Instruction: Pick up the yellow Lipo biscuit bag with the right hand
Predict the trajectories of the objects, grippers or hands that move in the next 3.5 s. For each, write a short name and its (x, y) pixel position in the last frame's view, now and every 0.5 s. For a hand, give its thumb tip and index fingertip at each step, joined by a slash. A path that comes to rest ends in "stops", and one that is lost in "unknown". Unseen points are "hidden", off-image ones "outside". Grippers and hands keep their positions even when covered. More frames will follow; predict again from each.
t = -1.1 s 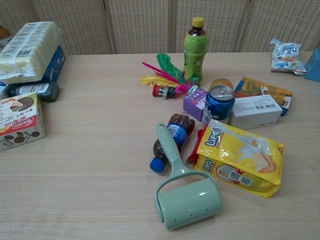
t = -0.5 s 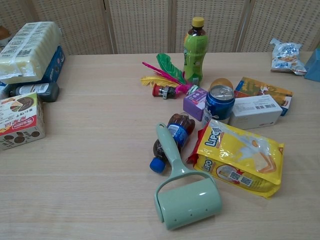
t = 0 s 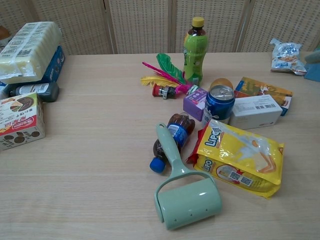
yellow Lipo biscuit bag: (239, 158) (239, 158) (239, 158) (239, 158) (240, 157) (248, 146) (270, 88) (259, 44)
right robot hand: (319, 130)/(305, 59) (286, 164)/(261, 97) (264, 177)/(240, 114) (253, 178)/(233, 120) (247, 175)/(232, 123) (251, 153)/(243, 117) (274, 95)/(269, 58) (261, 52)/(261, 11)

